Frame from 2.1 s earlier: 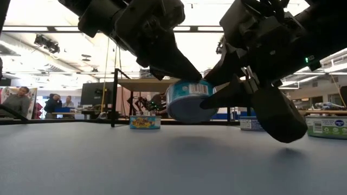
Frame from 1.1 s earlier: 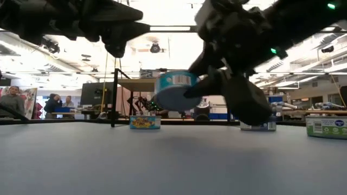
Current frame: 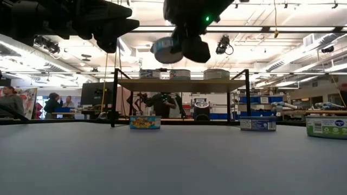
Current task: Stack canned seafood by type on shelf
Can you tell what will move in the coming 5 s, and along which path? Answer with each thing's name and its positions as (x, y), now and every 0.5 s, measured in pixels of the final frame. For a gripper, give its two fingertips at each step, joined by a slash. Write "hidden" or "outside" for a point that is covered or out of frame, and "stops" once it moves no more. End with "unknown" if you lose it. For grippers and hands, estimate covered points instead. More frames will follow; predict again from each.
teal seafood can: (168, 50) (174, 63) (179, 69) (180, 71) (179, 73) stops
robot's left gripper: (138, 23)/(132, 12) (138, 23)/(132, 12) (138, 23)/(132, 12) (138, 23)/(132, 13) (138, 22)/(131, 11) (138, 22)/(131, 11) (138, 23)/(131, 12) (138, 23)/(131, 12) (138, 23)/(131, 12) (137, 25)/(131, 16) (119, 28)/(115, 25)
robot's right gripper: (172, 50)/(171, 42) (178, 64)/(176, 57) (181, 71)/(180, 64) (181, 74)/(181, 64) (178, 76)/(180, 64) (177, 76)/(179, 66) (173, 71)/(175, 60) (177, 73)/(177, 73) (177, 85)/(177, 85) (179, 86)/(179, 86) (189, 90)/(189, 90)

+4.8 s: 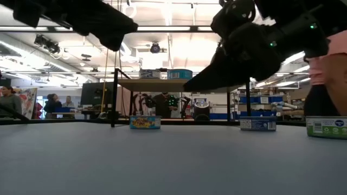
robot's left gripper: (137, 26)/(133, 21) (75, 35)/(74, 35) (23, 50)/(23, 50) outside outside outside outside outside outside (28, 106)/(28, 106) (12, 89)/(12, 89)
robot's right gripper: (185, 88)/(185, 88) (198, 80)/(198, 80) (221, 61)/(221, 61) (247, 61)/(247, 61) (256, 71)/(256, 71) (256, 71)/(256, 71) (256, 71)/(256, 71) (256, 71)/(256, 71) (256, 71)/(256, 71) (255, 70)/(255, 70) (257, 68)/(257, 68)

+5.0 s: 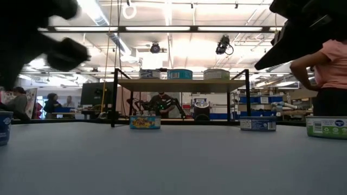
dark blue seafood can: (1, 128) (5, 129) (40, 128) (42, 128) (45, 128) (76, 128) (106, 127) (126, 127) (138, 126) (145, 126) (145, 126)
robot's left gripper: (12, 89)/(12, 89) outside (78, 112)/(78, 112) (52, 107)/(52, 107) (95, 105)/(95, 105) (65, 121)/(65, 121) (110, 119)/(110, 119) (147, 118)/(147, 118) (154, 90)/(154, 90) (131, 66)/(131, 66) (95, 73)/(93, 72)
robot's right gripper: (257, 68)/(257, 68) (258, 67)/(257, 67) (257, 65)/(257, 65) (256, 63)/(255, 63) (252, 51)/(252, 51) (257, 49)/(256, 49) (256, 49)/(256, 49) (256, 48)/(256, 48) (250, 39)/(249, 39) (217, 44)/(217, 44) (193, 44)/(193, 44)

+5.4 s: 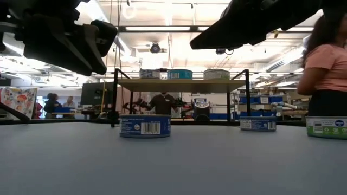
dark blue seafood can: (145, 126) (145, 126) (145, 126) (146, 125) (151, 119) (158, 112) (169, 102) (179, 92) (182, 87) (177, 70) (172, 59)
robot's left gripper: (103, 72)/(91, 73) (115, 62)/(100, 62) (119, 84)/(102, 89) (131, 108)/(117, 118) (135, 120)/(133, 122) (151, 100)/(151, 100) (165, 89)/(165, 89) (177, 76)/(177, 76) (181, 69)/(181, 69) (176, 48)/(170, 58) (167, 40)/(162, 58)
robot's right gripper: (193, 45)/(193, 46) (193, 46)/(193, 46) (193, 48)/(193, 48) (194, 49)/(194, 49) (194, 49)/(194, 49) (197, 58)/(196, 58) (209, 68)/(204, 60) (200, 102)/(194, 75) (191, 90)/(189, 74) (184, 77)/(185, 63) (177, 56)/(179, 46)

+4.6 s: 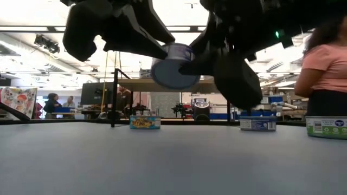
dark blue seafood can: (175, 67) (171, 57) (165, 55) (153, 47) (149, 48) (150, 60) (151, 71) (155, 75) (154, 75) (153, 75) (150, 75)
robot's left gripper: (174, 43)/(168, 56) (166, 40)/(162, 57) (165, 43)/(162, 54) (151, 38)/(149, 48) (141, 47)/(140, 54) (143, 63)/(142, 69) (145, 68)/(144, 77) (143, 69)/(143, 78) (147, 64)/(147, 66) (153, 70)/(153, 70) (146, 74)/(146, 74)
robot's right gripper: (182, 72)/(184, 59) (177, 56)/(180, 45) (176, 54)/(179, 44) (187, 51)/(196, 33) (189, 45)/(190, 43) (190, 45)/(190, 45) stops

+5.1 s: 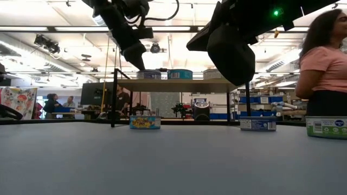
green seafood can: (332, 127) (332, 127) (332, 127) (332, 127) (332, 127) (332, 127) (332, 127) (332, 127) (332, 127) (332, 127) (321, 128)
robot's left gripper: (145, 73)/(145, 73) (143, 71)/(143, 71) (146, 67)/(147, 67) (143, 72)/(143, 72) (145, 71)/(145, 71) (153, 52)/(153, 52) (170, 33)/(170, 33) (166, 29)/(166, 29) (161, 21)/(161, 21) (158, 28)/(158, 28) (157, 29)/(157, 29)
robot's right gripper: (189, 47)/(190, 47) (189, 48)/(189, 47) (189, 47)/(189, 46) (189, 47)/(189, 46) (189, 47)/(189, 46) (177, 53)/(177, 53) (177, 75)/(177, 75) (231, 82)/(231, 82) (346, 98)/(346, 98) outside (331, 116)/(331, 116)

